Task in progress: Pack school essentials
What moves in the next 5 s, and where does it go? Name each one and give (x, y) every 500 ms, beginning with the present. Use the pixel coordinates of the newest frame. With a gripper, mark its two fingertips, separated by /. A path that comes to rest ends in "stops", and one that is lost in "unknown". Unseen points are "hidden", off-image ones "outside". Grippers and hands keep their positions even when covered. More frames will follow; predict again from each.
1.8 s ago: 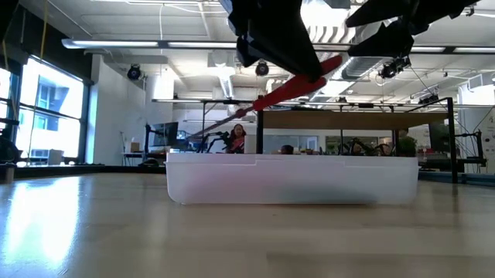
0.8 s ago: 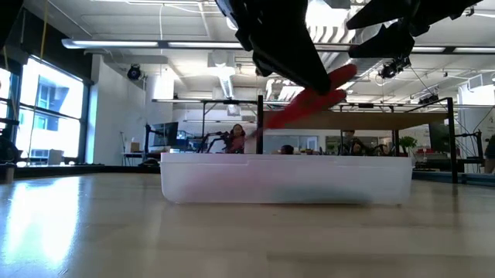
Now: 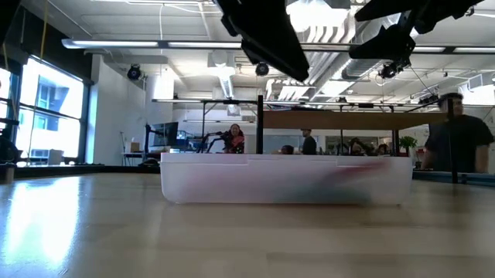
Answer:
yellow and green crayon box: hidden hidden hidden hidden hidden hidden hidden hidden hidden (425, 82) (345, 83)
robot's left gripper: (306, 84)/(307, 80) (288, 76)/(288, 72) (276, 49)/(276, 41) (247, 38)/(245, 29) (249, 35)/(248, 27) (250, 34)/(249, 25) (250, 34)/(249, 26) (250, 34)/(249, 26) (238, 58)/(238, 51) (219, 92)/(221, 88) (201, 108)/(203, 105)
robot's right gripper: (354, 19)/(349, 56) (372, 14)/(369, 50) (422, 46)/(429, 87) outside outside outside outside outside outside (382, 59)/(387, 90) (273, 33)/(279, 55)

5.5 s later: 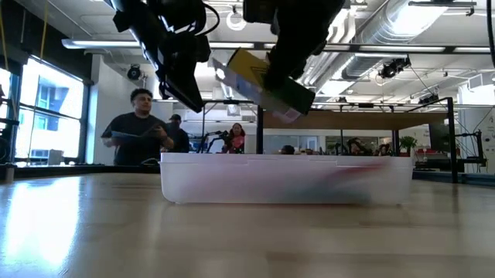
yellow and green crayon box: (266, 84) (268, 106) (269, 127) (264, 153) (262, 158) stops
robot's left gripper: (200, 109)/(202, 106) (200, 109)/(202, 106) (200, 109)/(202, 106) (200, 109)/(202, 106) (199, 110)/(201, 107) (192, 113)/(194, 111) (194, 110)/(195, 107) (196, 132)/(199, 127) (194, 140)/(199, 136) (201, 154)/(207, 150) (202, 165)/(209, 162)
robot's right gripper: (266, 90)/(263, 104) (271, 135)/(267, 146) (271, 134)/(268, 147) (267, 131)/(267, 147) (267, 116)/(267, 134) (281, 95)/(279, 102) (305, 62)/(311, 78) (317, 92)/(324, 109) (314, 123)/(333, 133) (312, 147)/(333, 155) (311, 168)/(333, 175)

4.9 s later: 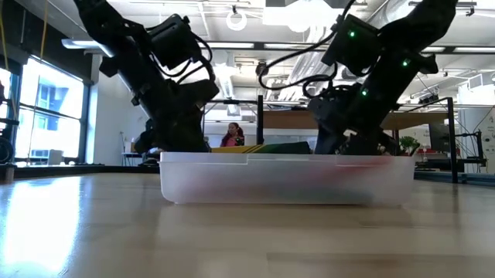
red-handled scissors: (329, 178) (325, 178) (302, 175) (288, 156) (162, 162) (148, 174) (196, 177) (200, 175) (200, 173) (192, 176) (187, 177)
yellow and green crayon box: (261, 160) (257, 159) (237, 158) (229, 151) (165, 156) (159, 159) (194, 155) (201, 154) (196, 160) (190, 166) (187, 167)
translucent pencil box with pink lid: (287, 179) (282, 180) (261, 181) (258, 164) (198, 172) (191, 177) (223, 170) (232, 163) stops
robot's left gripper: (203, 162)/(209, 158) (209, 169)/(215, 166) (212, 167)/(216, 165) (214, 166)/(215, 165) (220, 161)/(220, 161) (224, 155)/(224, 155) (241, 136)/(241, 136) (242, 131)/(243, 131) (244, 128)/(245, 127) (244, 129)/(249, 125) (247, 122)/(255, 113)
robot's right gripper: (311, 165)/(333, 172) (310, 169)/(324, 174) (310, 165)/(318, 168) (305, 136)/(312, 140) (308, 139)/(314, 143) (317, 145)/(323, 149) (346, 156)/(352, 159) (331, 141)/(336, 145) (318, 118)/(323, 125) (315, 121)/(319, 128) (315, 122)/(320, 128)

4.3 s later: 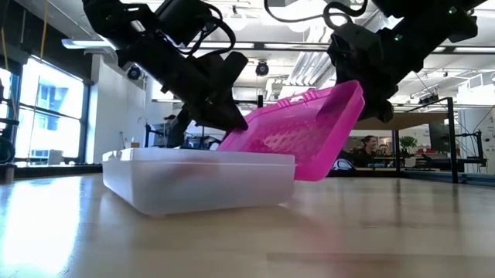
red-handled scissors: (195, 176) (189, 176) (183, 177) (175, 177) (173, 177) (189, 177) hidden hidden hidden hidden hidden
yellow and green crayon box: (192, 166) (188, 166) (185, 167) (180, 167) (179, 167) (189, 167) hidden hidden hidden hidden hidden
translucent pencil box with pink lid: (234, 160) (234, 160) (234, 161) (230, 154) (230, 157) (234, 151) (258, 155) (281, 160) (300, 164) stops
robot's left gripper: (243, 128)/(247, 126) (246, 129)/(253, 123) (233, 115)/(241, 106) (169, 99)/(171, 86) (104, 135)/(96, 121) (119, 186)/(115, 176) (169, 168)/(170, 155) (184, 161)/(188, 148) (179, 161)/(180, 148) (170, 150)/(172, 142) (180, 147)/(186, 142)
robot's right gripper: (315, 122)/(320, 129) (315, 122)/(320, 128) (315, 122)/(320, 129) (303, 100)/(307, 108) (299, 99)/(304, 107) (290, 84)/(294, 94) (283, 57)/(286, 70) (267, 64)/(270, 79) (262, 68)/(264, 82) (246, 100)/(248, 107) (252, 142)/(254, 146)

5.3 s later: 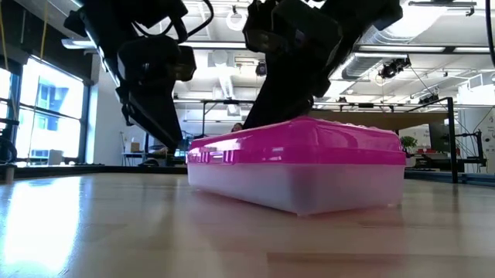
translucent pencil box with pink lid: (298, 165) (322, 166) (322, 166) (323, 166) (325, 167) (318, 166) (309, 166) stops
robot's left gripper: (182, 146)/(188, 141) (189, 141)/(191, 137) (242, 100)/(244, 91) (248, 114)/(249, 107) (248, 140)/(249, 132) (241, 144)/(242, 135) (236, 146)/(235, 134) (238, 141)/(238, 129) (238, 138)/(238, 125) (229, 68)/(225, 50) (192, 30)/(181, 12)
robot's right gripper: (250, 142)/(253, 145) (281, 52)/(278, 68) (309, 78)/(306, 94) (328, 118)/(325, 130) (332, 124)/(329, 135) (354, 130)/(351, 137) (331, 139)/(333, 143) (333, 137)/(335, 142) (329, 128)/(330, 133) (303, 91)/(303, 96) (289, 46)/(287, 50)

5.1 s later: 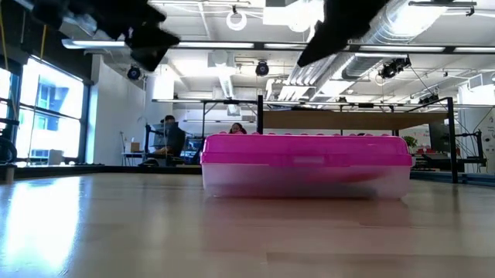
robot's left gripper: (186, 42)/(175, 24) (150, 74)/(137, 59) (137, 66)/(122, 51) (127, 22)/(111, 3) (123, 46)/(111, 31) (128, 66)/(118, 55) stops
robot's right gripper: (299, 60)/(297, 64) (329, 33)/(327, 41) (355, 42)/(352, 50) (374, 64)/(370, 71) (388, 76)/(385, 82) (386, 83)/(384, 88) stops

